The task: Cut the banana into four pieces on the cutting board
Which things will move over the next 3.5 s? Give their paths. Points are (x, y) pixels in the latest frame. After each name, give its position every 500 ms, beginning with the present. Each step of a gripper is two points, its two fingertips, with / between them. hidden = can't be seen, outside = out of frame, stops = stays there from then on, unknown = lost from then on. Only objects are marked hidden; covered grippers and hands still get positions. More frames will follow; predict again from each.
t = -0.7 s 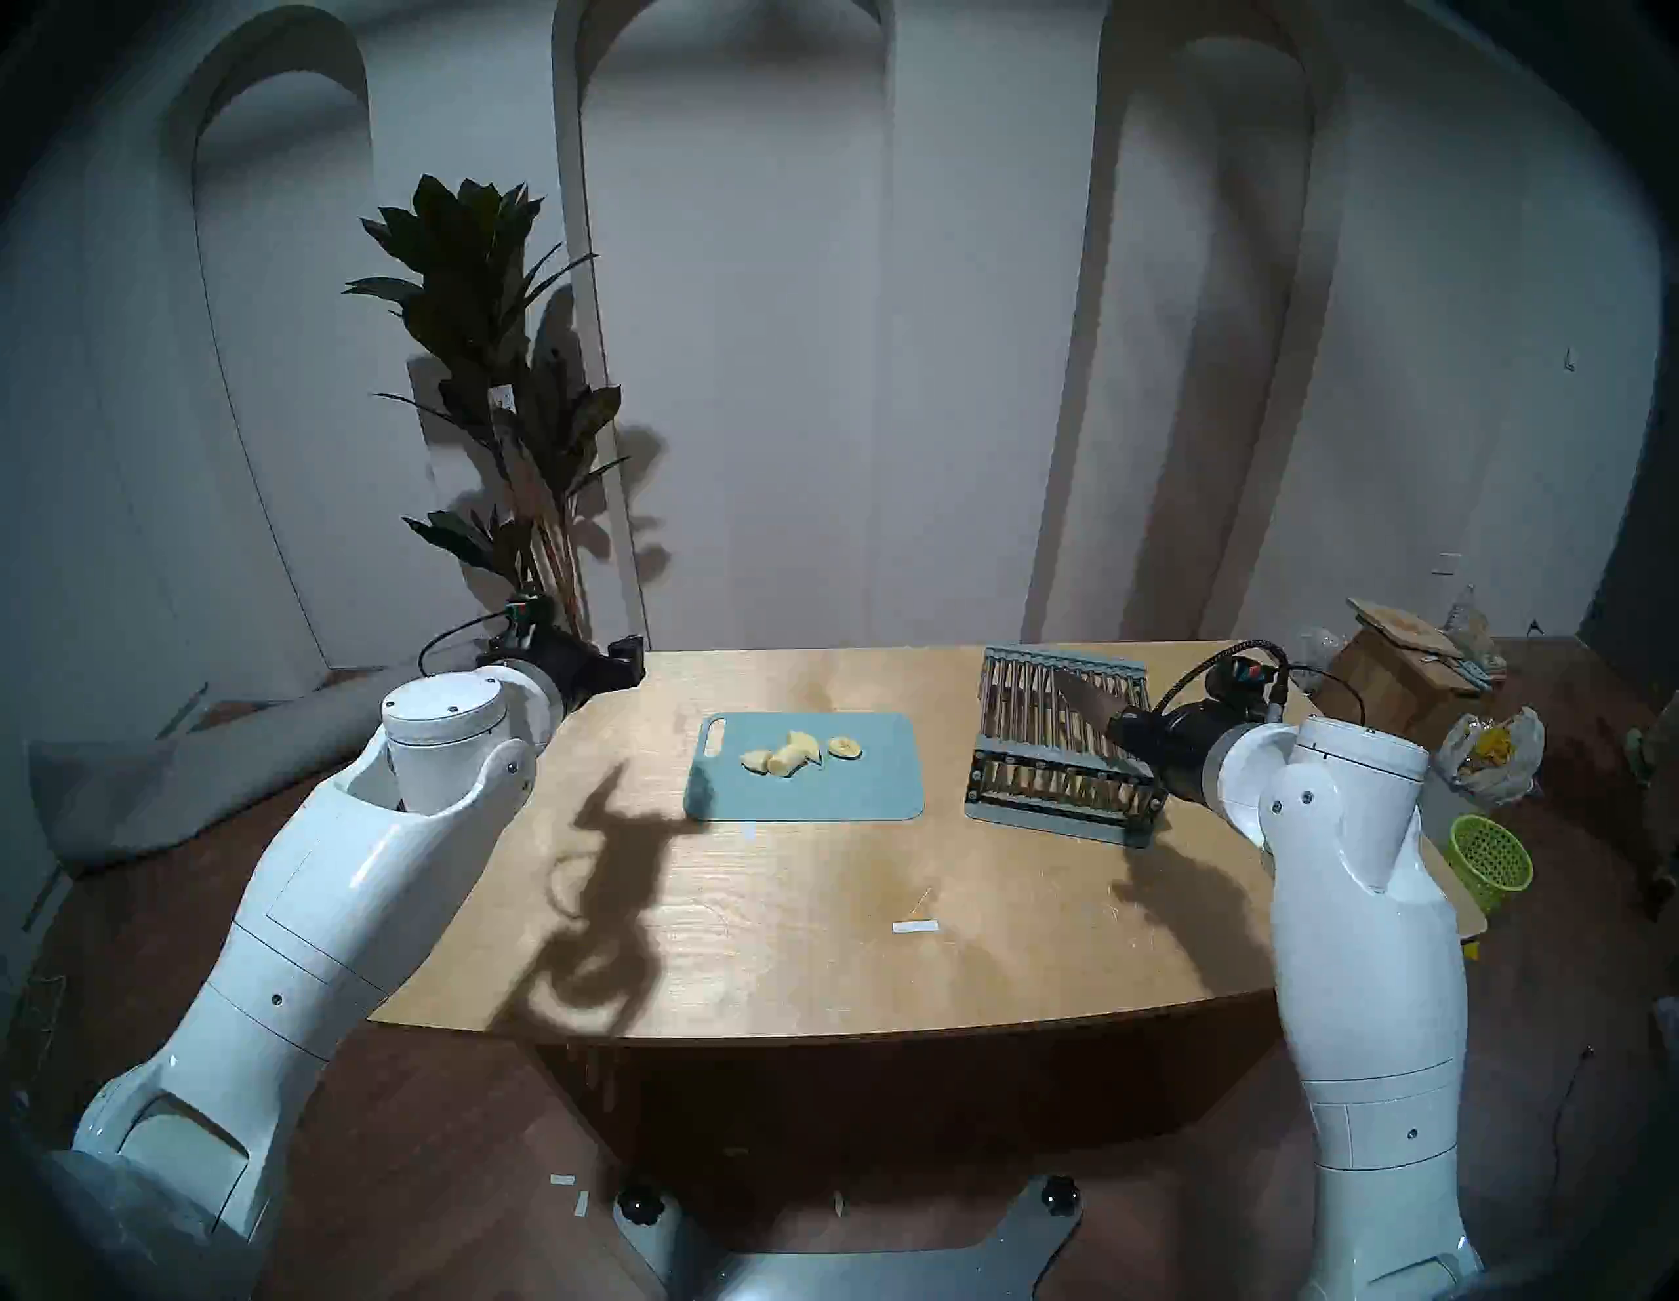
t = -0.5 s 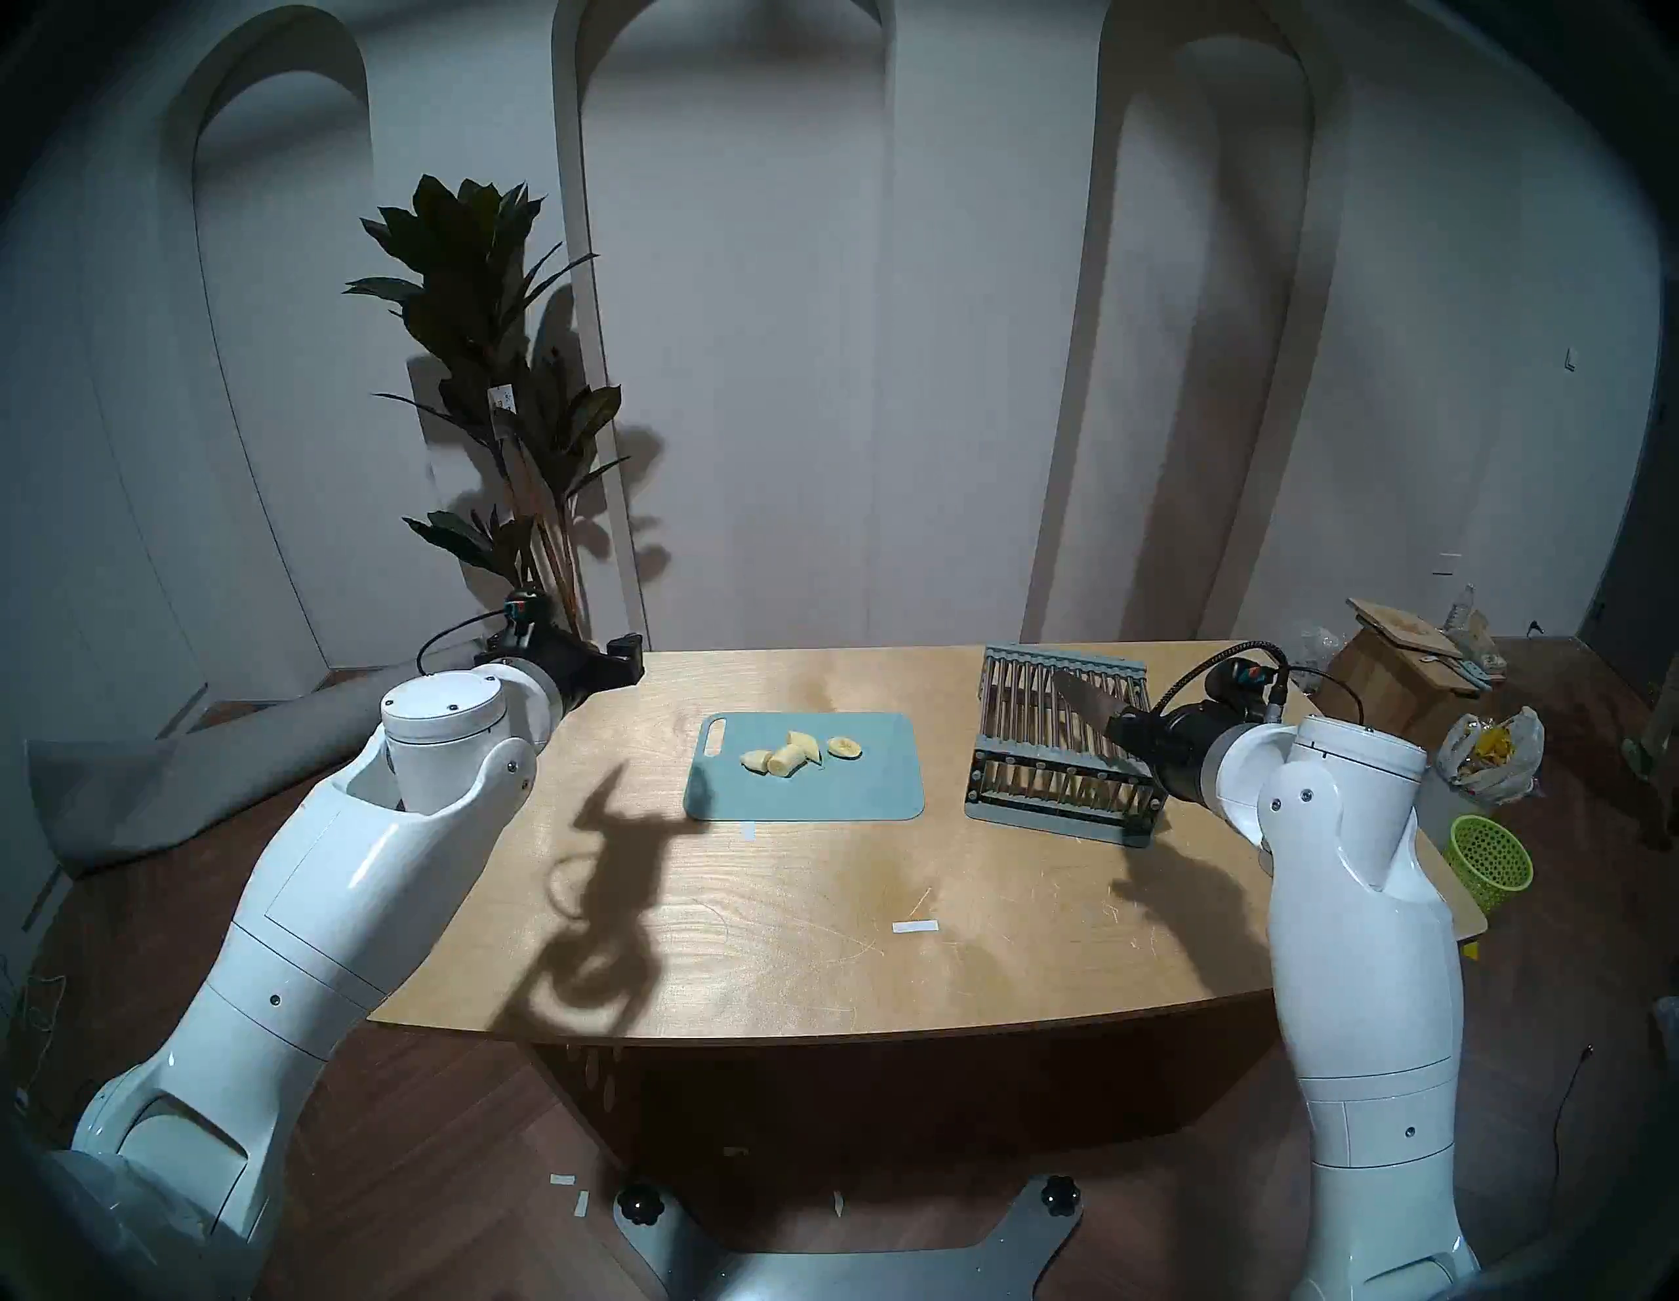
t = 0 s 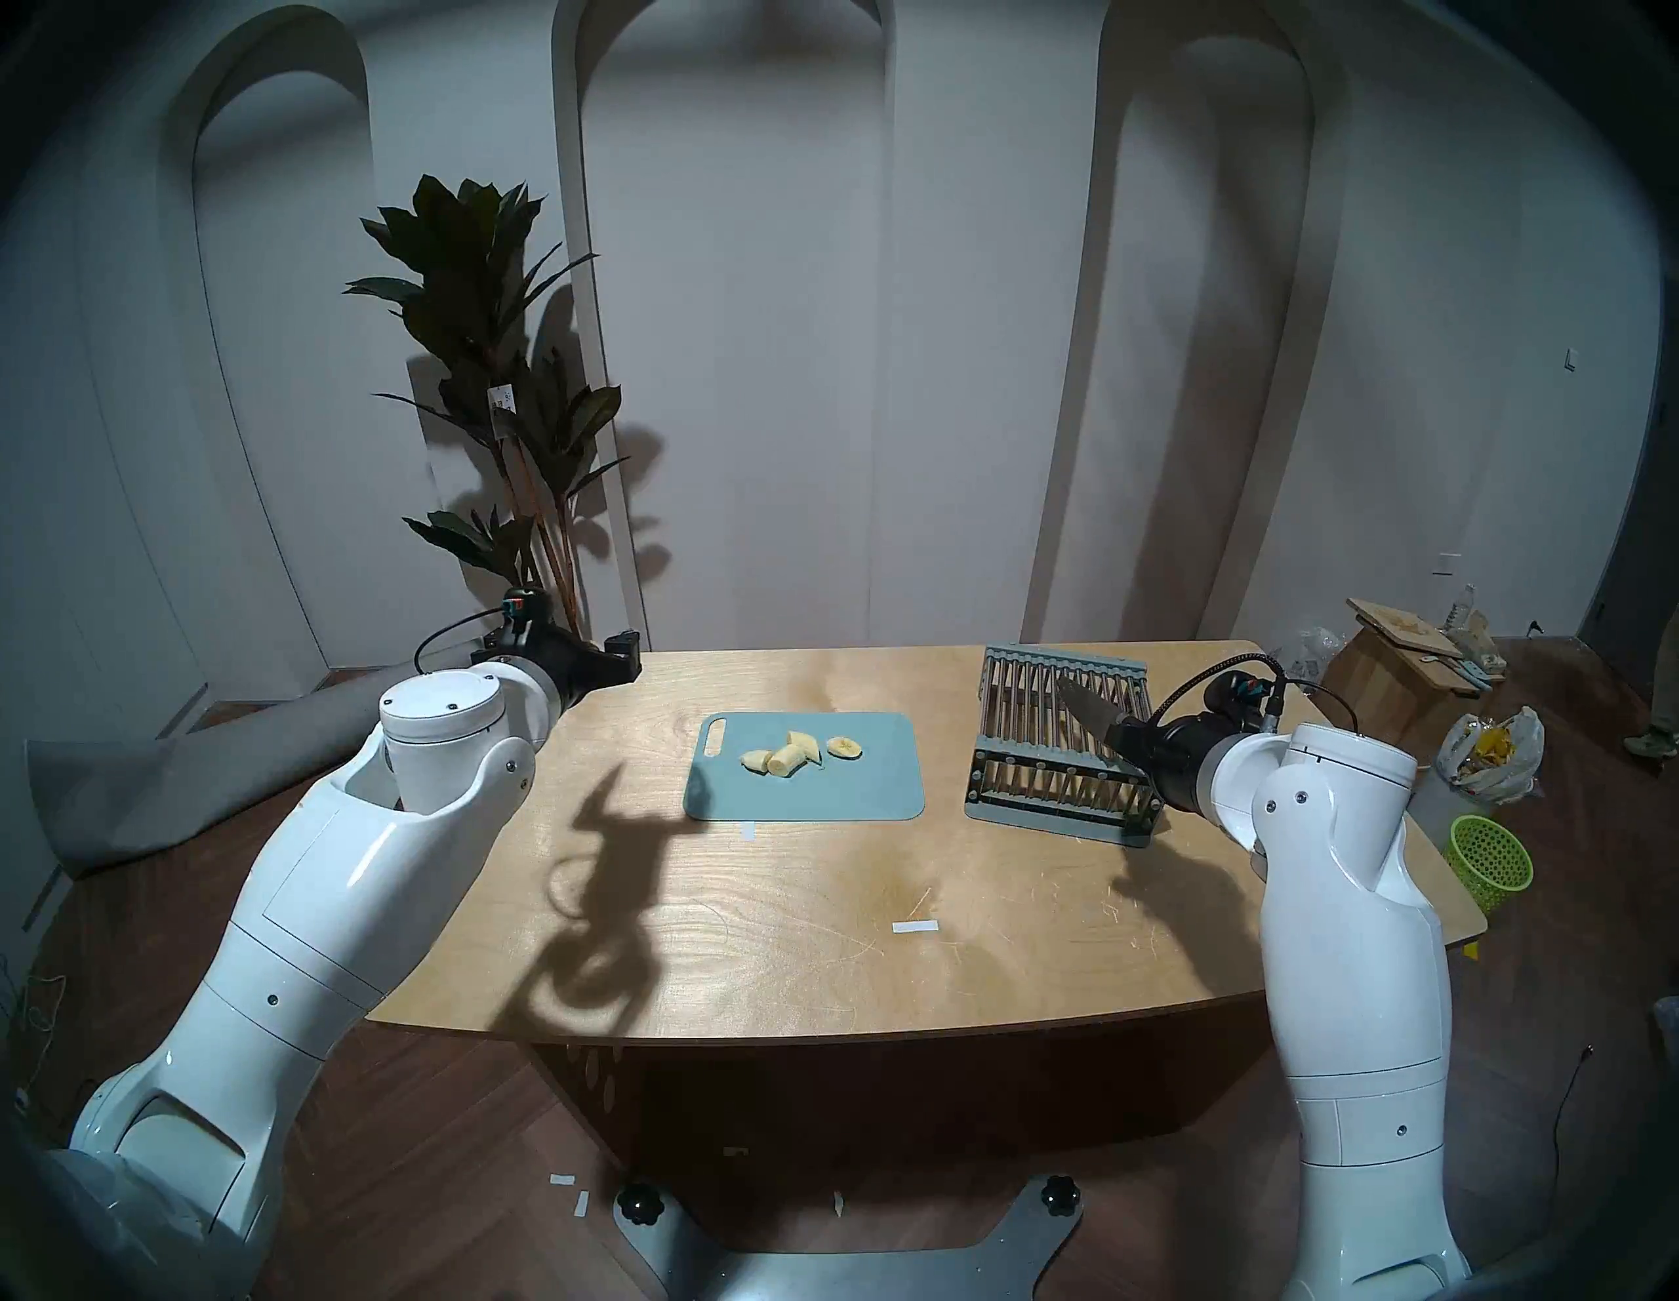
robot's right gripper: (1130, 740)/(1111, 733) (1114, 740)/(1095, 734) (1103, 715)/(1084, 709) (1103, 725)/(1084, 721) (1100, 714)/(1079, 711) (1134, 673)/(1064, 663) (1173, 611)/(1096, 612) (1237, 614)/(1156, 617)

